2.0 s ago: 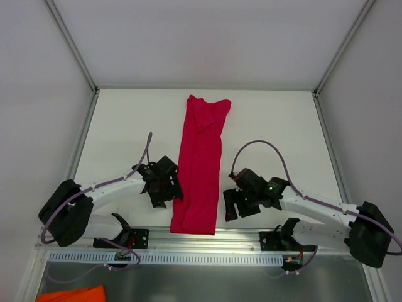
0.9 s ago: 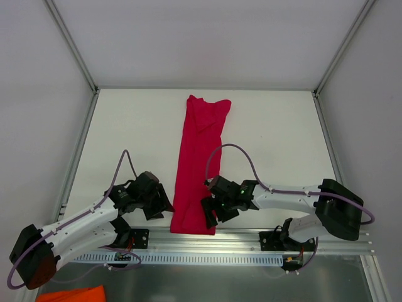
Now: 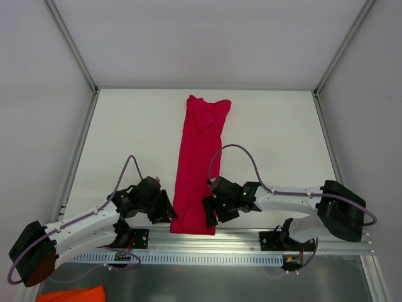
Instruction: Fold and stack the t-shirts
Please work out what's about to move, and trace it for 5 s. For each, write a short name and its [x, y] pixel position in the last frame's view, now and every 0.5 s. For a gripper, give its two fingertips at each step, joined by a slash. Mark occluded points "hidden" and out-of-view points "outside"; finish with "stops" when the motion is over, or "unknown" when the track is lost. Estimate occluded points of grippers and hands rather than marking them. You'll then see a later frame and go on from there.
red t-shirt: [200, 164] [200, 164] [200, 164] [200, 164] [201, 160] [203, 156] [205, 153] [205, 148] [204, 144] [205, 141] [205, 140]
robot's left gripper: [170, 220]/[177, 216] [176, 224]/[182, 222] [178, 224]/[181, 223] [177, 224]/[178, 224] [183, 214]/[184, 214] [187, 201]/[187, 201] [187, 197]/[188, 197] [187, 184]/[188, 184] [187, 173]/[187, 173] [190, 160]/[191, 160] [190, 160]/[190, 160]
robot's right gripper: [207, 226]/[221, 221] [205, 226]/[217, 221] [211, 225]/[213, 224] [213, 224]/[213, 224] [218, 209]/[218, 209] [227, 199]/[227, 199] [227, 196]/[227, 196] [226, 190]/[226, 190] [223, 174]/[223, 174] [224, 161]/[224, 161] [222, 153]/[222, 153]

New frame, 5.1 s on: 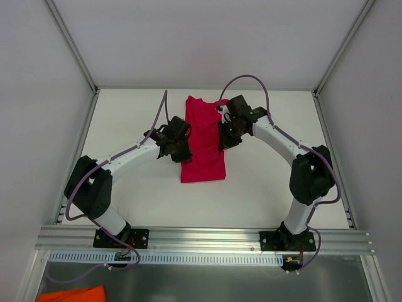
robot's left gripper: [190, 160]/[190, 159] [191, 155]/[191, 155] [184, 143]/[197, 138] [179, 149]/[198, 141] [179, 154]/[194, 147] [185, 149]/[192, 147] [186, 150]/[191, 147] [187, 148]/[190, 147] [188, 148]/[189, 148] [193, 138]/[193, 138] [189, 137]/[189, 136]
robot's right gripper: [220, 150]/[220, 150] [218, 153]/[218, 153] [215, 143]/[229, 142] [219, 141]/[237, 139] [226, 155]/[237, 155] [222, 157]/[233, 157] [221, 157]/[227, 157] [221, 154]/[224, 154] [222, 154]/[222, 154] [217, 132]/[217, 132] [222, 134]/[222, 134]

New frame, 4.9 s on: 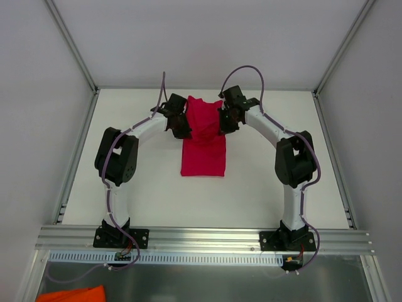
robot's left gripper: [190, 137]/[191, 137] [186, 135]/[187, 135] [183, 121]/[194, 116] [176, 148]/[188, 143] [171, 165]/[181, 160] [172, 163]/[182, 159] [173, 163]/[183, 159] [174, 167]/[181, 164] [178, 168]/[178, 167] [181, 171]/[181, 170] [180, 175]/[180, 175]
robot's right gripper: [220, 134]/[220, 134] [224, 137]/[235, 136] [218, 147]/[228, 144] [228, 159]/[238, 157] [221, 170]/[231, 169] [217, 173]/[226, 172] [210, 166]/[219, 166] [209, 169]/[217, 169] [216, 172]/[217, 172] [222, 171]/[229, 170] [219, 181]/[227, 181]

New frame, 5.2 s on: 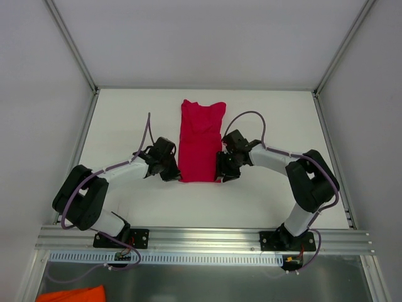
red t-shirt: [201, 142] [200, 143] [204, 148] [207, 154] [209, 158] [209, 157] [209, 153] [208, 149] [208, 147] [208, 145] [209, 149]
robot's left gripper: [181, 177]/[181, 177] [181, 178]/[182, 178] [182, 179]/[182, 179] [184, 189]/[185, 188] [183, 184]/[184, 184] [185, 175]/[185, 175] [187, 166]/[187, 166] [189, 154]/[190, 154] [189, 145]/[189, 145] [184, 143]/[185, 143] [182, 154]/[182, 154]
robot's right gripper: [215, 180]/[222, 180] [216, 179]/[216, 179] [223, 180]/[223, 180] [228, 188]/[228, 188] [232, 189]/[232, 189] [233, 184]/[233, 184] [235, 176]/[235, 176] [230, 162]/[230, 162] [228, 155]/[228, 155] [230, 149]/[230, 149] [236, 161]/[236, 161]

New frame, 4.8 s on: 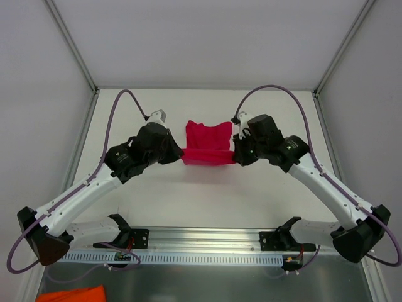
red t-shirt: [209, 145] [209, 157] [210, 161] [209, 161] [208, 159] [211, 153] [212, 151] [212, 150] [211, 152] [211, 154] [202, 164]
robot's left gripper: [181, 151]/[181, 151] [181, 167]/[182, 167] [186, 163]/[186, 163] [184, 147]/[185, 146] [189, 132]/[190, 132] [190, 131]/[191, 131] [180, 129]/[201, 127] [188, 140]/[208, 135] [205, 153]/[224, 149] [205, 168]/[223, 164] [191, 185]/[210, 179]
robot's right gripper: [234, 158]/[234, 158] [237, 170]/[237, 170] [237, 173]/[237, 173] [231, 159]/[231, 159] [228, 148]/[228, 148] [230, 135]/[230, 135] [225, 132]/[243, 126] [254, 130]/[254, 130] [264, 147]/[264, 147] [272, 141]/[272, 141] [276, 141]/[279, 141]

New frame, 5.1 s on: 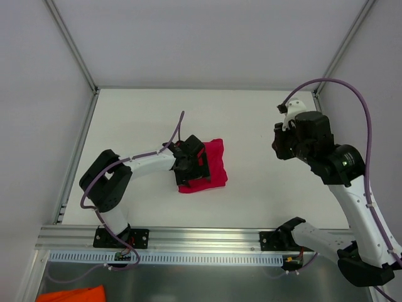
robot's left gripper: [190, 185]/[209, 180] [189, 187]/[208, 182] [186, 192]/[206, 188] [184, 193]/[205, 189] [182, 192]/[204, 189] [213, 144]/[231, 142] [216, 157]/[216, 156] [217, 162]/[217, 161] [221, 150]/[221, 150] [218, 145]/[218, 145] [214, 156]/[215, 156]
robot's right gripper: [273, 144]/[276, 144] [225, 154]/[229, 154] [213, 150]/[213, 150] [219, 153]/[219, 153] [227, 151]/[227, 151] [245, 126]/[245, 126] [270, 136]/[270, 136] [280, 144]/[280, 144] [282, 162]/[282, 162] stops

